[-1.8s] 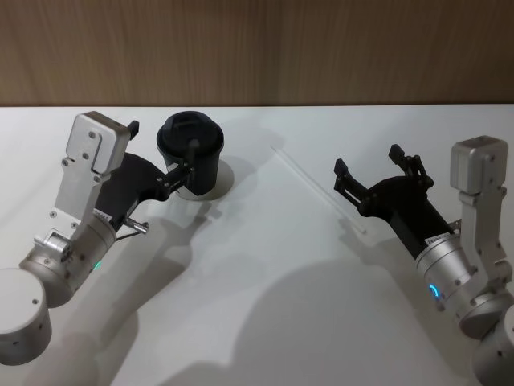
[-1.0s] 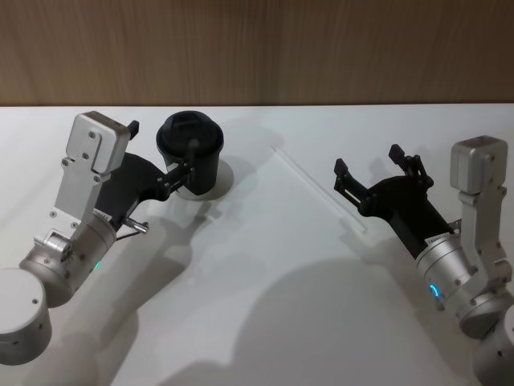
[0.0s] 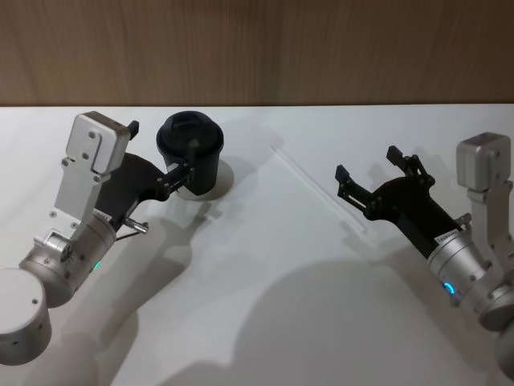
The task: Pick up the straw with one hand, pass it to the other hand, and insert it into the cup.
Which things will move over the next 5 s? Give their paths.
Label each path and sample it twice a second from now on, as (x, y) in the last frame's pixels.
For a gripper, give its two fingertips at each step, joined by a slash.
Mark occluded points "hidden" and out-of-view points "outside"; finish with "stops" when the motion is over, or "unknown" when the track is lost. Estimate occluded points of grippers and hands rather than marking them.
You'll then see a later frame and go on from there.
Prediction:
robot's right gripper: (341, 169)/(391, 149) (338, 181)/(384, 157) (334, 190)/(376, 162) (335, 193)/(375, 166) (334, 199)/(372, 173) (333, 205)/(369, 179) (332, 209)/(368, 183) (331, 212)/(367, 186) (335, 211)/(360, 192) (344, 208)/(352, 202) (348, 208)/(349, 207)

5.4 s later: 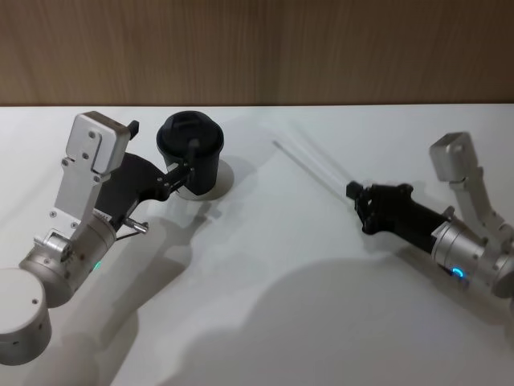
white straw: (328, 160) (327, 84) (354, 33) (345, 34) (337, 35) (332, 41) (331, 43) stops
robot's left gripper: (136, 123)/(190, 151) (136, 123)/(190, 151) (141, 121)/(194, 149) (168, 103)/(220, 131) (203, 76)/(251, 102) (232, 37)/(274, 53) (253, 5)/(286, 6) (280, 1)/outside outside outside outside
robot's right gripper: (349, 188)/(351, 187) (363, 124)/(365, 123) (376, 62)/(377, 61) (363, 50)/(365, 50) (356, 65)/(358, 64) (354, 74)/(356, 73) stops

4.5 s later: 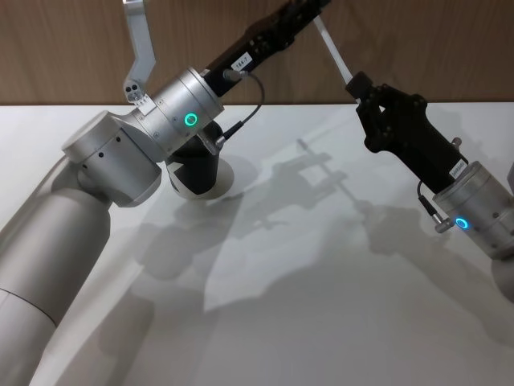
white straw: (331, 44) (328, 44) (314, 54) (297, 56) (267, 57) (235, 58) (211, 62) (192, 65) (181, 67) (176, 70) (174, 73)
robot's left gripper: outside outside (299, 2)/(300, 2) (284, 1)/(286, 2) outside (229, 8)/(231, 9) (208, 16)/(210, 17) (189, 19)/(192, 21) (179, 26)/(181, 27) (177, 40)/(179, 41) (175, 44)/(177, 45)
robot's right gripper: (354, 78)/(355, 77) (354, 78)/(355, 77) (347, 78)/(357, 72) (336, 83)/(364, 64) (332, 89)/(370, 61) stops

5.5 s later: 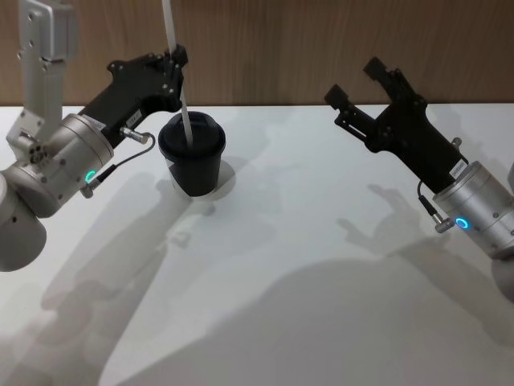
white straw: (177, 76) (188, 101) (192, 123) stops
robot's left gripper: (179, 50)/(182, 51) (181, 63)/(196, 69) (165, 72)/(203, 90) (147, 88)/(198, 112) (145, 98)/(196, 120) (145, 100)/(196, 123) stops
robot's right gripper: (332, 89)/(370, 61) (332, 89)/(370, 61) (332, 89)/(370, 62) (325, 98)/(363, 69) (321, 105)/(358, 75) stops

